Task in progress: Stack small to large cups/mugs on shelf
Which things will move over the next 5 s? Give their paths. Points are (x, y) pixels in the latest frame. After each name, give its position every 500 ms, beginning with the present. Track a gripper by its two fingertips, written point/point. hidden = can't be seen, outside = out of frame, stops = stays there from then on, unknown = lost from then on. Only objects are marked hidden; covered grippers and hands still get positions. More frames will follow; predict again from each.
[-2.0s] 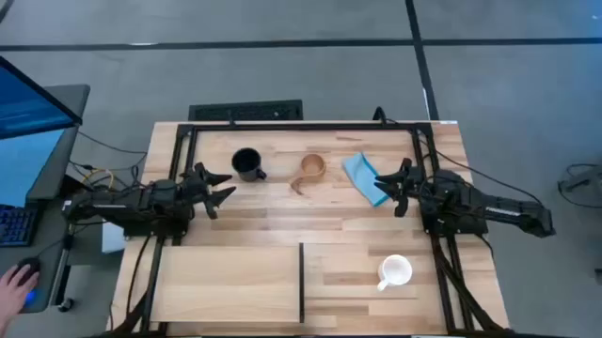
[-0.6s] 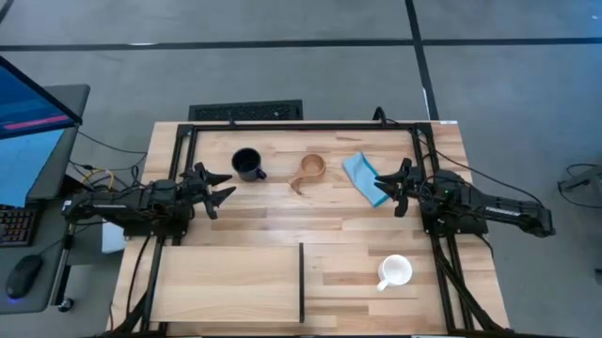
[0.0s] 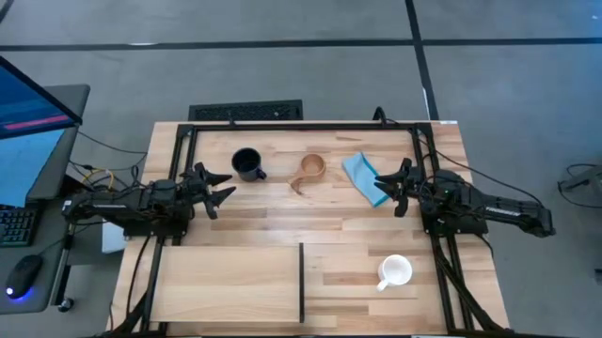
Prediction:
robot's right gripper: (374, 183)/(375, 177) (374, 183)/(375, 177) (374, 183)/(375, 177) (374, 183)/(375, 177) (380, 166)/(381, 163) (380, 168)/(381, 162) (388, 157)/(390, 149) (388, 145)/(391, 134) (353, 130)/(359, 120) (338, 121)/(347, 114) (324, 129)/(333, 122)

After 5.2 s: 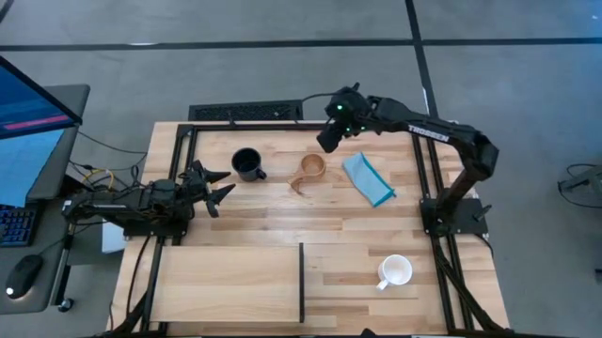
wooden cup with handle: (309, 171) (309, 171) (309, 171) (309, 171) (309, 171) (309, 171) (311, 173) (312, 175) (313, 174) (307, 186) (302, 198)
robot's right gripper: (323, 135)/(331, 127) (322, 147)/(329, 140) (319, 158)/(326, 150) (316, 160)/(323, 153) (316, 165)/(323, 158) (317, 163)/(322, 158) (319, 161)/(320, 159) (319, 162)/(320, 161) (319, 156)/(320, 155) (312, 152)/(313, 151) (307, 177)/(307, 176)

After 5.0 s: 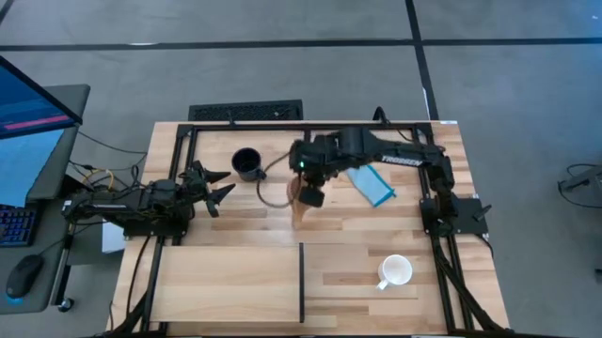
wooden cup with handle: (302, 198) (294, 225) (287, 252) (284, 257) (278, 261) (274, 269) (279, 269) (278, 272) (280, 273) stops
robot's right gripper: (307, 177)/(307, 176) (296, 210)/(296, 208) (290, 227)/(290, 226) (285, 232)/(285, 230) (278, 236)/(277, 235) (273, 246)/(272, 245) (282, 247)/(282, 246) (278, 253)/(278, 251) stops

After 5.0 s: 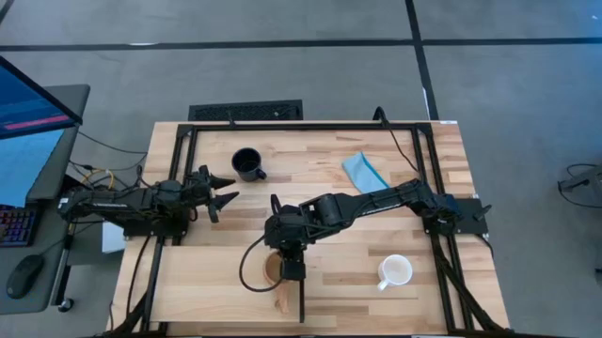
robot's right gripper: (279, 255)/(279, 251) (279, 256)/(280, 252) (278, 257)/(278, 251) (282, 257)/(283, 246) (282, 257)/(282, 246) (281, 259)/(282, 244) (281, 253)/(282, 237) (285, 198)/(286, 180) (315, 143)/(319, 126) (321, 124)/(327, 108) (302, 127)/(306, 112)

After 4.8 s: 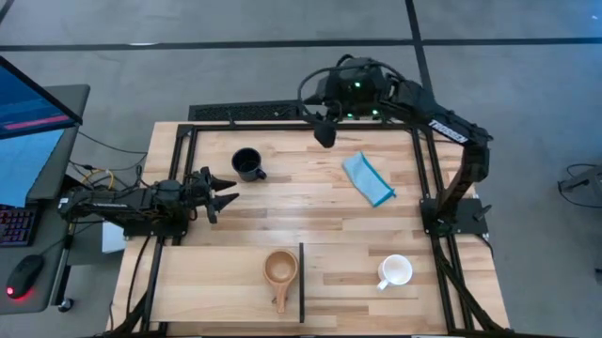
robot's left gripper: (237, 183)/(239, 194) (235, 179)/(238, 189) (232, 174)/(237, 183) (231, 172)/(236, 182) (230, 170)/(236, 179) (229, 166)/(234, 176) (213, 149)/(222, 157) (221, 140)/(231, 146) (230, 138)/(240, 144) (234, 146)/(244, 153) (231, 152)/(240, 159)
robot's right gripper: (299, 119)/(303, 104) (320, 132)/(324, 118) (349, 149)/(354, 136) (362, 158)/(367, 147) (360, 164)/(365, 154) (355, 164)/(360, 154) stops

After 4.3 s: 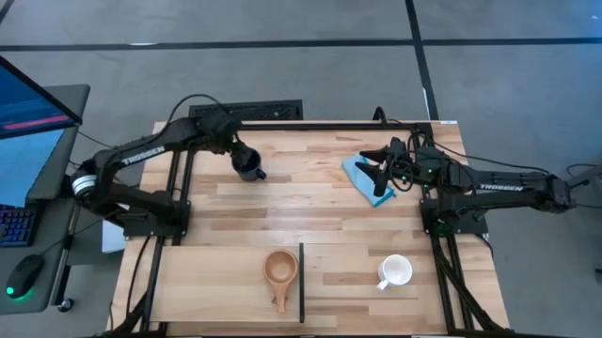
black mug: (248, 165) (248, 165) (248, 165) (248, 165) (249, 167) (250, 170) (251, 172) (249, 169) (247, 163) (245, 179) (237, 213)
robot's left gripper: (232, 141)/(242, 148) (231, 151)/(240, 158) (236, 151)/(245, 158) (237, 155)/(245, 162) (239, 157)/(243, 161) (241, 159)/(242, 159) (244, 163)/(245, 163) (243, 158)/(243, 158) (233, 151)/(233, 151) (239, 159)/(240, 159) (232, 199)/(232, 200)

